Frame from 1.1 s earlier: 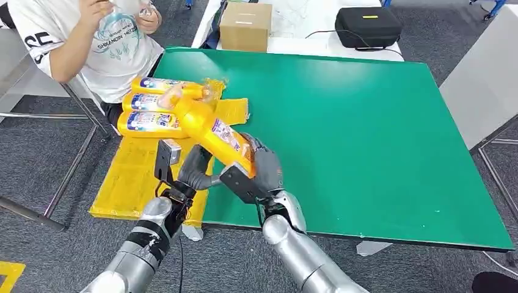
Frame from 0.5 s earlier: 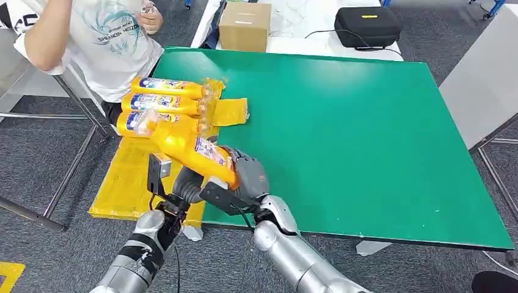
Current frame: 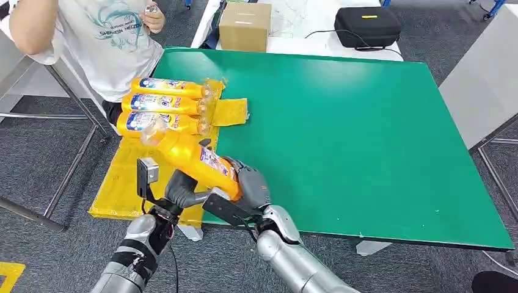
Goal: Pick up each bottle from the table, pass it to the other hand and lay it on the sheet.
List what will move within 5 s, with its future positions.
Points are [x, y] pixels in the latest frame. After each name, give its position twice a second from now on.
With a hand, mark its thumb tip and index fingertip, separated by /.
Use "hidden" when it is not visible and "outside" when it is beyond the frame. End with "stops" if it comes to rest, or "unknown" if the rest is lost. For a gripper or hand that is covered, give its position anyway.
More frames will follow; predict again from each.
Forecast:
orange detergent bottle: [195, 160] [200, 164] [203, 165] [201, 167] [195, 160] [183, 143] [170, 129] [158, 134] [142, 141] [144, 153] [181, 170]
clear drink bottle: hidden hidden hidden [128, 15] [137, 23] [143, 28] [143, 29] [143, 29] [141, 28] [144, 28] [146, 29]
left robot hand: [215, 192]/[209, 140] [210, 183]/[197, 131] [208, 179]/[199, 129] [207, 181]/[212, 136] [207, 170]/[199, 135] [200, 152]/[165, 126] [186, 146]/[154, 120] [164, 154]/[162, 121] [145, 158]/[156, 129] [142, 167]/[168, 150] [177, 185]/[204, 163]
right robot hand: [212, 187]/[224, 159] [216, 190]/[227, 160] [218, 191]/[229, 160] [215, 193]/[228, 162] [210, 198]/[226, 160] [212, 203]/[233, 157] [230, 190]/[254, 141] [231, 187]/[258, 138] [229, 186]/[255, 136] [225, 185]/[249, 134] [221, 184]/[245, 134]
human hand on the left: outside outside outside [124, 13]/[138, 16] [134, 25]/[148, 25] [139, 31]/[153, 32] stops
human hand on the right: [148, 7]/[144, 13] [149, 7]/[145, 13] [140, 4]/[137, 8] [134, 1]/[129, 3] [137, 2]/[132, 5] [144, 3]/[138, 9] [147, 6]/[143, 13] [151, 9]/[168, 8] [153, 7]/[173, 9] [144, 3]/[143, 8] [150, 4]/[153, 10]

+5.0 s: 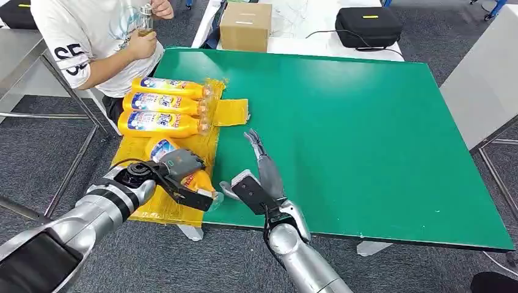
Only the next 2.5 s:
orange detergent bottle: [181, 170] [198, 169] stops
clear drink bottle: [146, 29] [166, 34] hidden hidden hidden hidden
left robot hand: [177, 185]/[204, 163] [193, 186]/[227, 163] [194, 186]/[227, 162] [195, 183]/[219, 153] [194, 169]/[176, 118] [181, 163]/[155, 115]
right robot hand: [221, 184]/[245, 134] [220, 185]/[242, 133] [220, 186]/[241, 133] [220, 185]/[242, 133] [225, 180]/[251, 130] [227, 178]/[258, 130]
human hand on the left: [140, 32]/[156, 33] [160, 44]/[171, 45] [152, 36]/[162, 40] [148, 30]/[158, 36] [153, 28]/[162, 33] [155, 28]/[164, 33]

